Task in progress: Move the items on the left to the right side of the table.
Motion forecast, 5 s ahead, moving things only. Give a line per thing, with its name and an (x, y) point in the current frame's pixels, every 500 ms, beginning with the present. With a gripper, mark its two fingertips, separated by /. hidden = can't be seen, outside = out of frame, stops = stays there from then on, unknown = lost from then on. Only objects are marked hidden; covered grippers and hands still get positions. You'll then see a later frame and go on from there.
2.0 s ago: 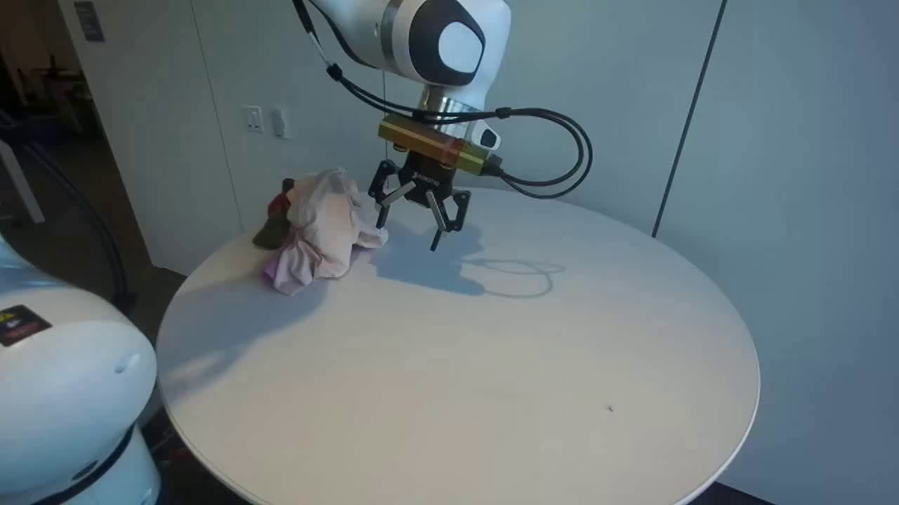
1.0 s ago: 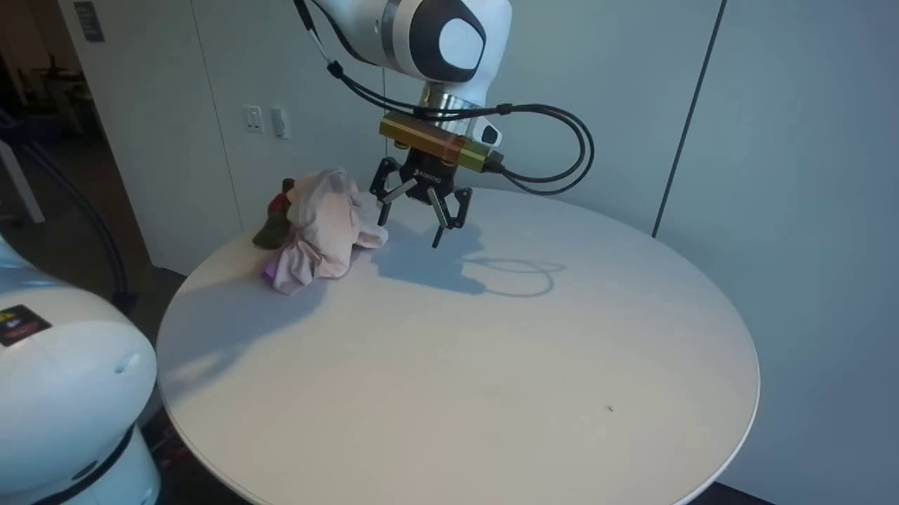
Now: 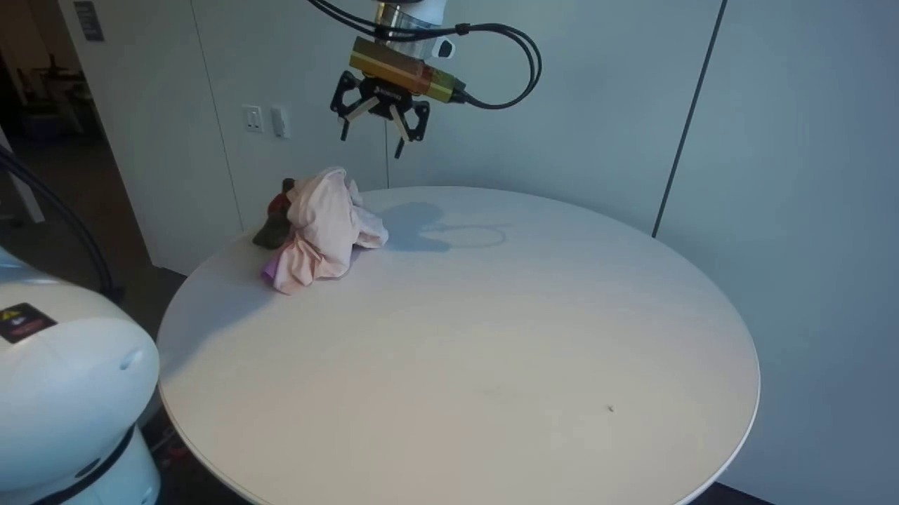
pale peach cloth: (326, 231) (326, 231) (327, 234) (362, 216) (468, 188) (530, 225) (566, 262) stops
gripper: (395, 158)/(346, 142) (348, 199)/(298, 189) (336, 209)/(311, 209) (366, 174)/(360, 174) (469, 121)/(463, 122) (555, 160)/(549, 162) (620, 258)/(601, 263) (631, 183)/(586, 195) (584, 124)/(537, 129) (489, 114)/(446, 110) (389, 135)/(344, 124)

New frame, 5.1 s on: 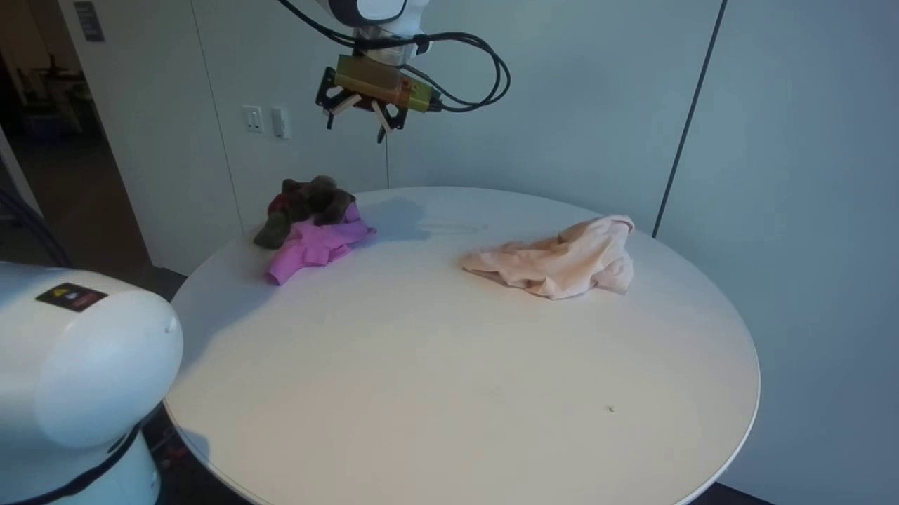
brown teddy bear: (315, 202) (315, 202) (316, 203) (330, 207) (343, 212) (443, 205) (543, 198) (614, 201) (628, 222) (642, 244) (650, 257)
magenta cloth: (315, 244) (315, 244) (315, 244) (318, 246) (320, 248) (330, 243) (339, 238) (346, 234) stops
gripper: (378, 140)/(332, 128) (331, 189)/(283, 180) (311, 190)/(264, 186) (330, 185)/(295, 194) (351, 215)/(341, 218) (413, 165)/(407, 165) (553, 137)/(546, 139) (635, 225)/(625, 227) (654, 181)/(614, 189) (603, 66)/(556, 75) (499, 73)/(456, 70)

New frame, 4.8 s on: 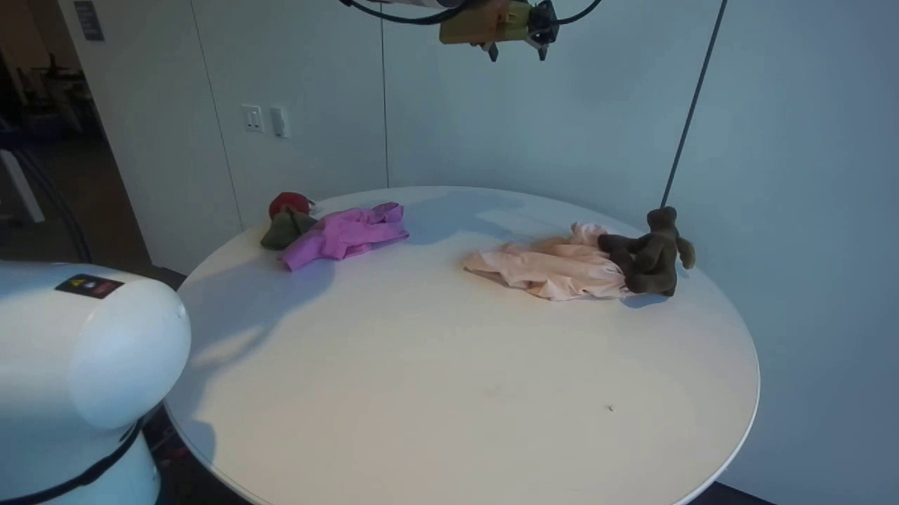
magenta cloth: (346, 234) (346, 234) (346, 234) (346, 234) (346, 234) (346, 234) (343, 231) (394, 192) (524, 167) (561, 189) (582, 219)
gripper: (541, 56)/(496, 58) (443, 112)/(401, 104) (383, 171)/(339, 155) (378, 216)/(329, 209) (351, 227)/(303, 225) (345, 231)/(303, 233) (337, 232)/(322, 233) (395, 175)/(392, 175) (530, 130)/(526, 130) (637, 190)/(630, 190) (684, 170)/(645, 173)

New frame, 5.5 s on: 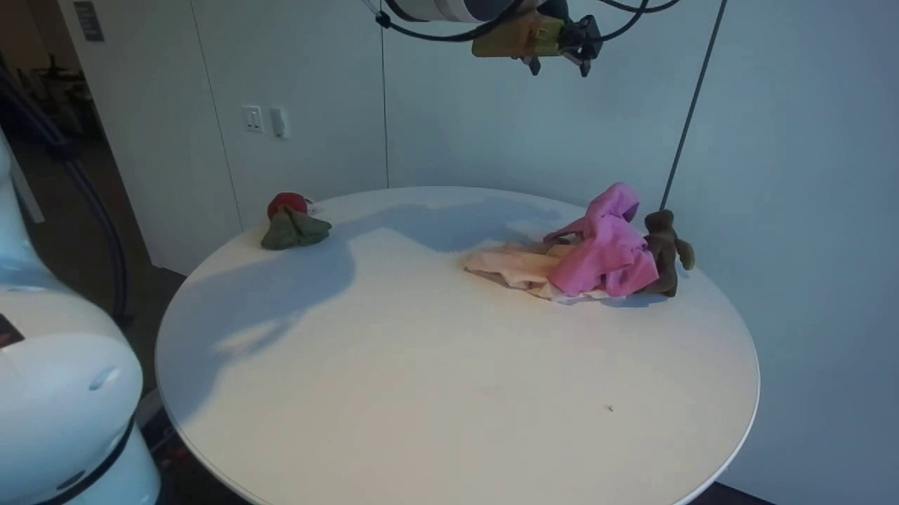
magenta cloth: (605, 250) (605, 250) (605, 250) (605, 250) (605, 250) (605, 250) (605, 250) (605, 250) (605, 250) (604, 260) (600, 267)
red plush radish with green leaves: (292, 223) (292, 223) (292, 223) (292, 223) (292, 223) (292, 223) (301, 219) (397, 194) (536, 176) (591, 209) (584, 237)
gripper: (586, 72)/(540, 73) (475, 83)/(434, 74) (394, 129)/(350, 115) (347, 175)/(301, 169) (305, 188)/(257, 186) (309, 203)/(265, 207) (317, 212)/(287, 216) (391, 180)/(383, 180) (527, 154)/(520, 154) (625, 201)/(610, 201) (619, 204)/(582, 201)

